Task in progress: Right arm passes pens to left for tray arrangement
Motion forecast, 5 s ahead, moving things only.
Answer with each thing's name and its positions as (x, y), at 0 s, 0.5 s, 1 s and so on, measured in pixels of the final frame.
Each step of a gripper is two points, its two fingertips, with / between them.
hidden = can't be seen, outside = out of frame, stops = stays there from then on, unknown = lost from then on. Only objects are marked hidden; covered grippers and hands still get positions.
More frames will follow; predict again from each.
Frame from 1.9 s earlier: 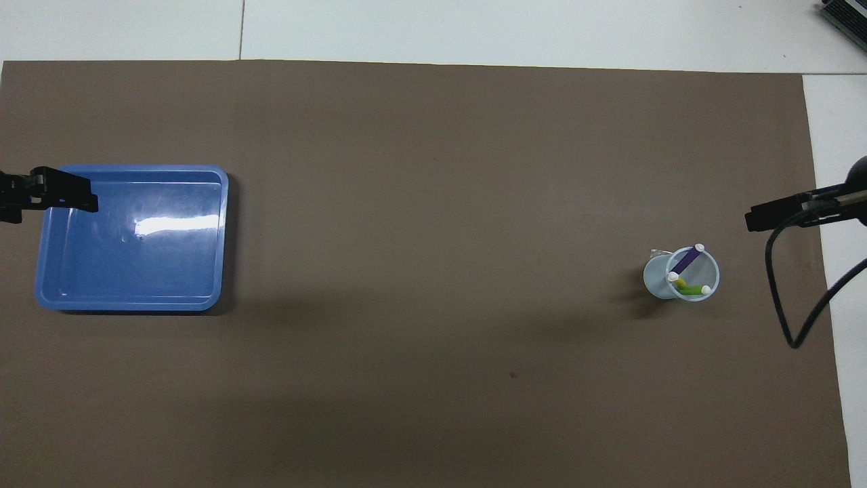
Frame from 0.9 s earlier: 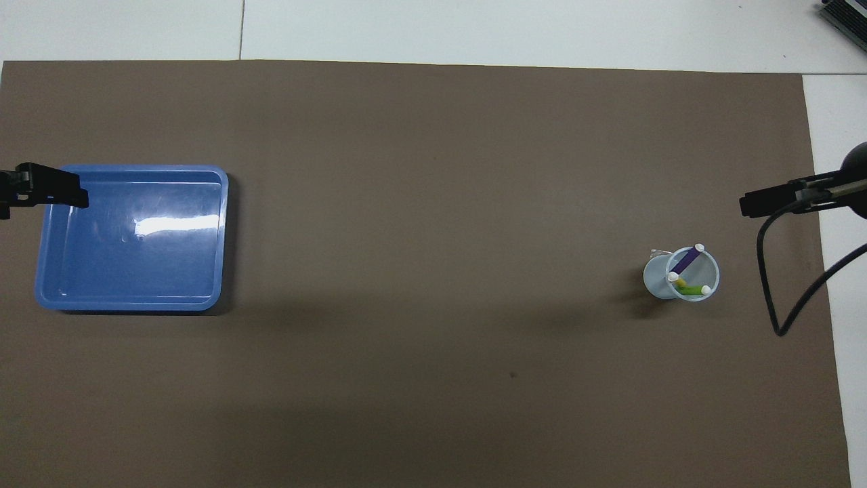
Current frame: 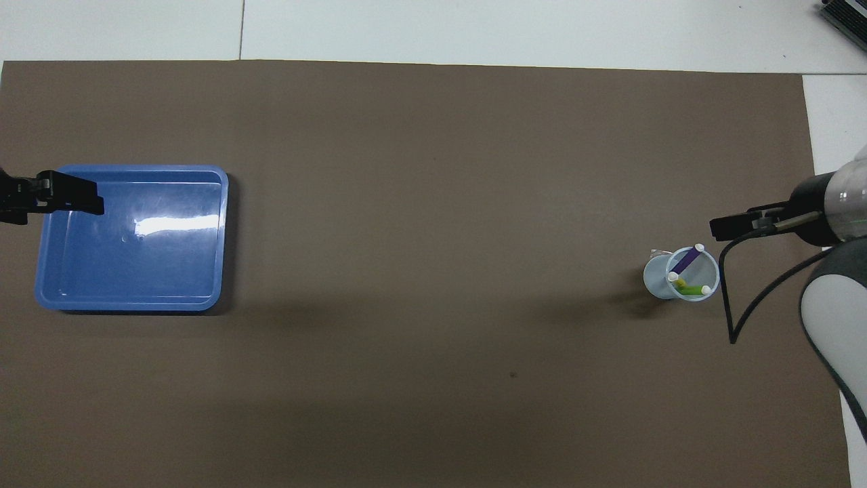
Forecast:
green pen: (685, 286) (685, 286) (685, 286) (685, 286) (685, 286) (686, 285) (688, 283) (710, 262) (636, 225) (532, 208) (418, 223)
robot's left gripper: (94, 205)/(21, 215) (116, 233)/(46, 242) (139, 245)/(71, 253) (146, 245)/(78, 252) (146, 250)/(79, 257) (160, 265)/(98, 277) (179, 249)/(126, 276) (200, 229)/(167, 277) (210, 203)/(203, 269) (241, 194)/(249, 262) (288, 195)/(299, 263)
robot's right gripper: (781, 214)/(716, 227) (740, 248)/(685, 257) (726, 275)/(679, 287) (718, 279)/(679, 295) (721, 284)/(688, 298) (706, 290)/(697, 293) (724, 278)/(715, 282) (769, 256)/(758, 260) (664, 227)/(653, 226) (548, 201)/(539, 194) (438, 238)/(430, 231)

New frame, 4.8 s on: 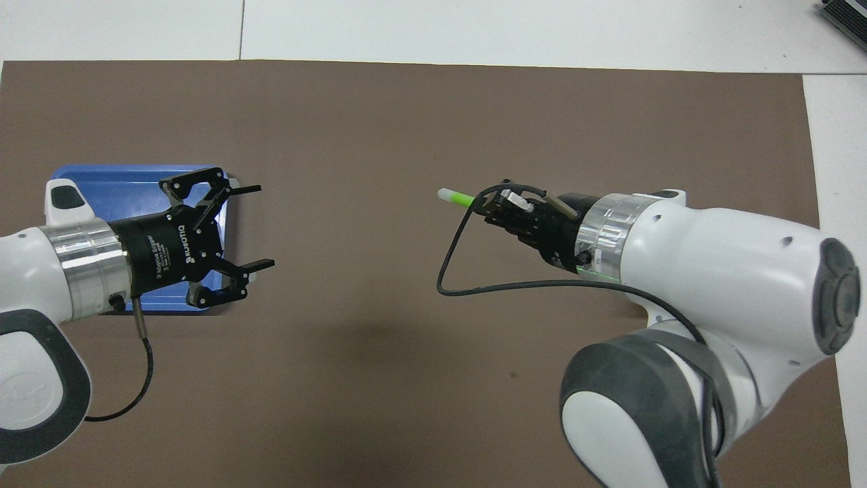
green pen: (469, 202) (376, 237) (351, 243) (351, 243) (352, 245) (352, 249) (349, 255) (343, 269) (296, 305) (232, 315) (155, 304)
robot's left gripper: (256, 188)/(268, 256) (318, 210)/(326, 277) (328, 210)/(338, 277) (347, 216)/(358, 276) (352, 230)/(356, 249) (354, 233)/(356, 246) (361, 240)/(363, 253) (342, 253)/(341, 265) (287, 286)/(280, 295) (206, 291)/(196, 296) (153, 290)/(141, 292)
robot's right gripper: (484, 215)/(476, 208) (385, 252)/(376, 245) (372, 258)/(364, 251) (374, 257)/(366, 250) (373, 261)/(365, 254) (375, 260)/(367, 253) (399, 262)/(366, 230) (483, 255)/(436, 226) (587, 258)/(531, 267) (679, 240)/(633, 272) (719, 247)/(686, 285)

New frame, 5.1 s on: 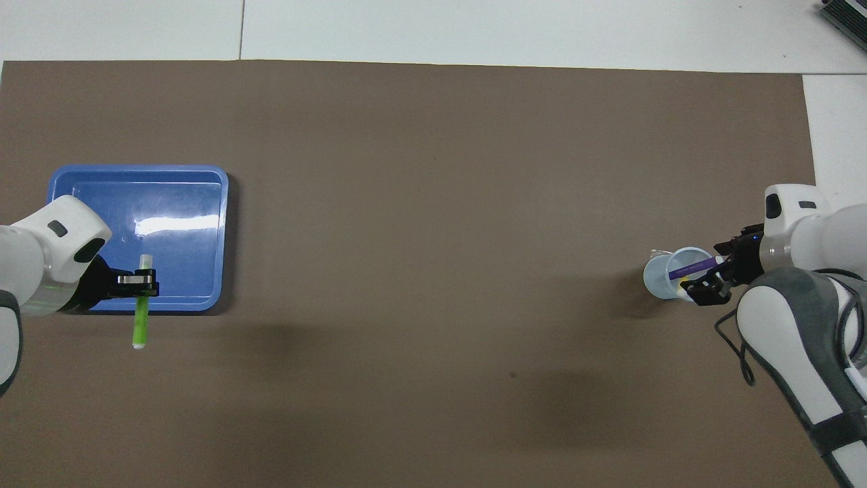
green pen: (142, 302) (153, 274) (168, 260) (178, 247) (188, 239) stops
purple pen: (692, 268) (692, 271) (692, 271) (692, 271) (692, 269) (692, 268) (703, 260) (656, 245) (561, 231) (457, 219) (385, 232)
robot's left gripper: (153, 287)/(141, 288) (163, 261)/(153, 262) (176, 248)/(166, 249) (187, 230)/(178, 231) (196, 227)/(187, 228) (203, 226)/(184, 228) (213, 226)/(179, 229) (207, 220)/(171, 224) (196, 199)/(145, 210) (217, 180)/(175, 217) (270, 170)/(242, 226)
robot's right gripper: (717, 252)/(685, 286) (717, 259)/(692, 284) (719, 258)/(697, 280) (719, 258)/(698, 279) (716, 264)/(708, 272) (716, 268)/(709, 275) (736, 252)/(730, 260) (711, 241)/(702, 247) (579, 221)/(568, 222) (477, 227)/(466, 225) (398, 243)/(387, 241)

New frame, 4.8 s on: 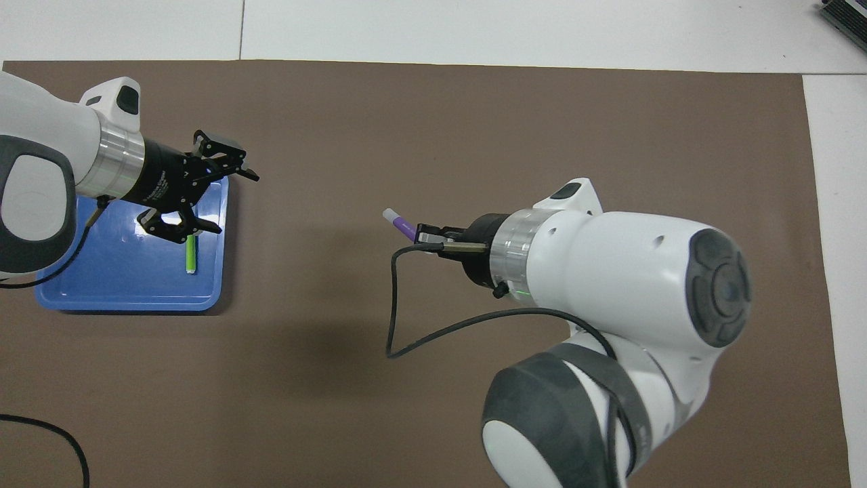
purple pen: (406, 230) (353, 235) (345, 236) (345, 236) (345, 236) (347, 238) (348, 239) (344, 247) (344, 248) (339, 247) (299, 266)
robot's left gripper: (250, 176)/(215, 224) (285, 166)/(268, 227) (332, 186)/(324, 245) (345, 198)/(338, 252) (353, 220)/(347, 259) (351, 227)/(346, 256) (352, 226)/(346, 264) (351, 242)/(350, 254) (351, 242)/(349, 253) (348, 239)/(346, 251) (303, 262)/(297, 270)
robot's right gripper: (432, 240)/(421, 238) (374, 248)/(363, 246) (367, 250)/(356, 247) (367, 250)/(356, 247) (367, 250)/(356, 247) (367, 250)/(356, 247) (368, 249)/(358, 246) (370, 246)/(359, 243) (370, 246)/(359, 243) (433, 228)/(390, 213) (528, 238)/(485, 242)

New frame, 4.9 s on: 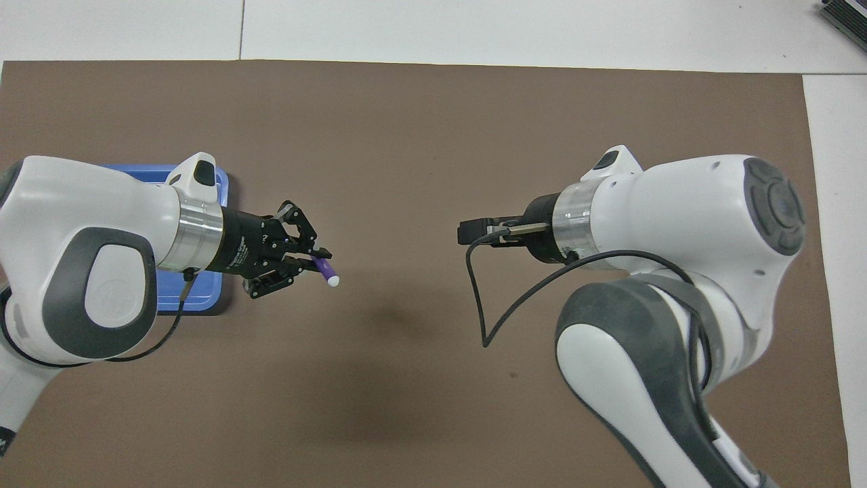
purple pen: (318, 263) (241, 275) (151, 277) (95, 269) (92, 262) (126, 243) (138, 238) (146, 236) stops
robot's left gripper: (324, 254)/(319, 264) (257, 273)/(247, 276) (152, 269)/(141, 269) (97, 269)/(86, 269) (109, 250)/(99, 249) (133, 241)/(123, 240) (145, 233)/(136, 233) (159, 232)/(136, 230) (165, 230)/(127, 228) (151, 211)/(102, 215) (159, 203)/(104, 221)
robot's right gripper: (508, 236)/(464, 237) (595, 238)/(543, 257) (669, 230)/(617, 248) (705, 249)/(650, 249) (698, 283)/(647, 262) (702, 302)/(662, 278) (685, 298)/(665, 286) (684, 298)/(669, 289) (682, 296)/(673, 291) (690, 294)/(681, 290) (729, 295)/(717, 291)

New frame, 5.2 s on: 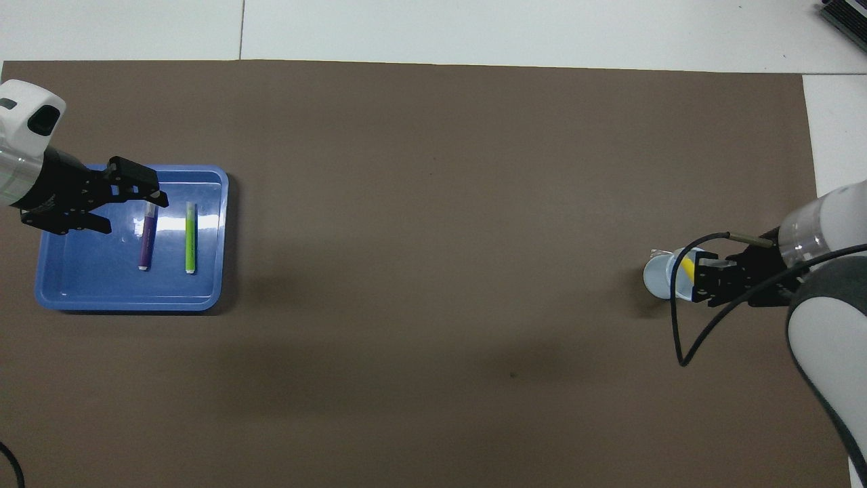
yellow pen: (688, 268) (572, 271) (454, 263) (359, 283) (329, 293) (313, 299) (318, 289) (318, 289) (314, 297) stops
robot's left gripper: (161, 199)/(108, 225) (222, 187)/(183, 240) (262, 194)/(238, 259) (284, 195)/(268, 265) (305, 213)/(287, 284) (303, 253)/(280, 321) (315, 259)/(293, 326) (334, 272)/(317, 326) (333, 283)/(323, 314) (331, 296)/(326, 310) (330, 297)/(325, 311)
robot's right gripper: (707, 299)/(694, 296) (591, 312)/(580, 308) (460, 295)/(449, 289) (362, 323)/(349, 320) (323, 355)/(308, 353) (328, 334)/(314, 333) (330, 332)/(316, 331) (330, 331)/(316, 331) (329, 333)/(315, 332) (334, 323)/(320, 322) (334, 323)/(320, 322)

